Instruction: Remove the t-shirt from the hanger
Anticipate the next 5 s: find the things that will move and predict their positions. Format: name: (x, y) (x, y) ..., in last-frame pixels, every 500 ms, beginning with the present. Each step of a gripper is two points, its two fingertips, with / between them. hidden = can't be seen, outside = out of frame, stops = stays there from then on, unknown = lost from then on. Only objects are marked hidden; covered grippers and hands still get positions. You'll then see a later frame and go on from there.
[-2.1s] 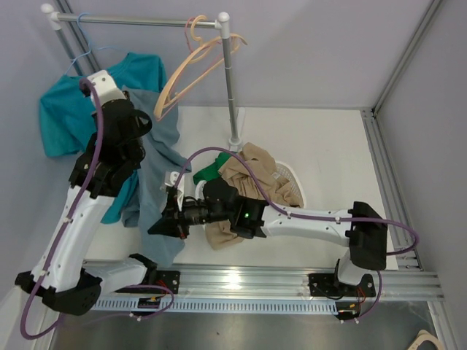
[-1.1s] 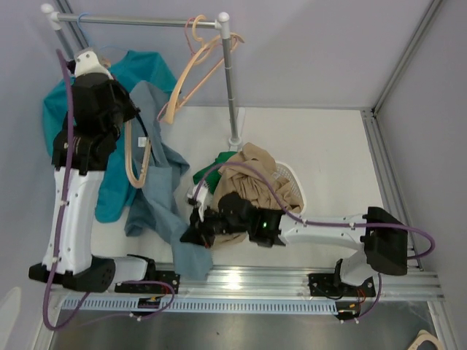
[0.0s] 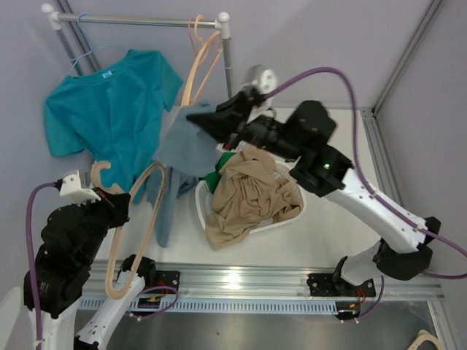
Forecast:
grey-blue t-shirt: (182, 160) (217, 146) (228, 158) (230, 186) (231, 205) (233, 208) stops
beige plastic hanger: (132, 225) (137, 221) (140, 216) (142, 207) (143, 184) (143, 146) (146, 110) (156, 82) (168, 63) (171, 70) (170, 72)
robot's left gripper: (127, 194)/(127, 194) (131, 191)/(131, 191) (135, 186)/(135, 186) (139, 178)/(139, 178) (133, 159)/(133, 159) (137, 109)/(137, 109) (140, 83)/(140, 83) (154, 33)/(154, 33) (167, 38)/(167, 38) (171, 47)/(176, 47) (145, 46)/(175, 44)
robot's right gripper: (188, 114)/(188, 114) (216, 12)/(216, 12) (225, 63)/(225, 63) (251, 148)/(251, 148) (245, 211)/(246, 211) (250, 200)/(268, 194) (275, 184)/(297, 175) (278, 188)/(301, 179) (270, 190)/(293, 180) (265, 193)/(287, 182) (261, 198)/(281, 187)

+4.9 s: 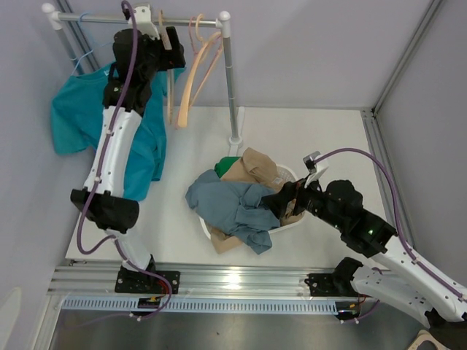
teal t-shirt: (117, 117) (117, 117) (117, 117) (123, 117) (133, 117) (133, 121) (131, 125) (132, 167) (137, 193) (139, 195) (143, 194)
light blue wire hanger: (102, 61) (102, 61) (102, 61) (107, 61) (116, 63) (119, 66) (108, 76) (101, 125) (105, 155) (113, 153) (121, 142)
robot's left gripper: (152, 50)/(181, 48) (78, 52)/(108, 47) (84, 57)/(110, 50) (95, 41)/(111, 37) (108, 41)/(109, 41) (113, 38)/(113, 38) (92, 51)/(92, 51) (88, 111)/(88, 111) (86, 131)/(86, 131) (97, 127)/(97, 127) (103, 116)/(103, 116)
robot's right gripper: (263, 197)/(283, 187) (249, 195)/(268, 182) (238, 192)/(257, 180) (229, 186)/(249, 174) (230, 187)/(248, 175) (238, 191)/(256, 179) (240, 196)/(257, 182) (209, 204)/(220, 184) (158, 249)/(162, 221) (124, 257)/(125, 230) (137, 252)/(137, 252)

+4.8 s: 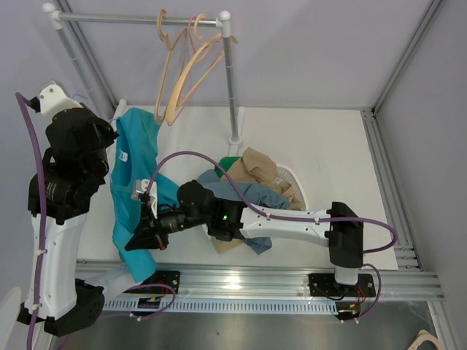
teal t-shirt: (140, 193) (148, 195) (147, 175) (142, 186) (151, 182) (160, 197) (168, 211) (218, 173) (242, 175) (231, 201) (230, 211)
light blue wire hanger: (117, 149) (127, 130) (130, 142) (126, 142) (127, 146) (116, 191) (106, 233) (115, 225) (125, 219) (132, 207) (135, 185)
robot's left gripper: (99, 121)/(99, 121) (108, 91)/(108, 91) (113, 103)/(113, 103) (112, 92)/(112, 92) (114, 96)/(114, 96) (107, 166)/(107, 166) (95, 191)/(95, 191) (98, 183)/(98, 183) (109, 178)/(109, 178) (116, 168)/(116, 168) (126, 145)/(126, 145)
robot's right gripper: (126, 248)/(126, 248) (152, 266)/(152, 266) (156, 233)/(156, 233) (120, 271)/(120, 271) (147, 253)/(147, 253) (169, 215)/(169, 215) (187, 193)/(187, 193) (214, 106)/(214, 106) (209, 84)/(209, 84) (244, 180)/(244, 180) (243, 221)/(244, 221)

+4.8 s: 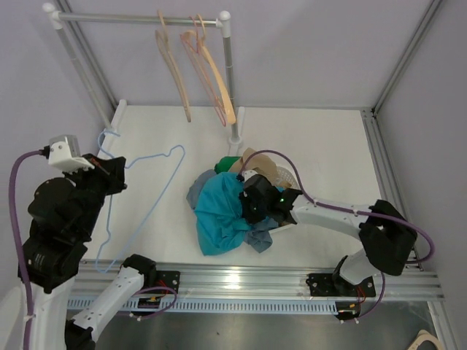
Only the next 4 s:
light blue wire hanger: (136, 197) (133, 160) (130, 124) (132, 87) (146, 62) (155, 65) (156, 71) stops
robot's left gripper: (123, 157)/(123, 157) (115, 131)/(115, 131) (106, 94)/(106, 94) (117, 48)/(117, 48) (134, 22)/(134, 22) (150, 32)/(150, 32) (138, 60)/(165, 57) (105, 110)/(136, 101) (132, 173)/(160, 172)
robot's right gripper: (244, 218)/(244, 218) (244, 218)/(254, 215) (240, 184)/(266, 176) (247, 182)/(272, 173) (247, 184)/(271, 175) (246, 187)/(270, 177) (245, 188)/(268, 178) (252, 179)/(276, 168) (270, 191)/(294, 181)

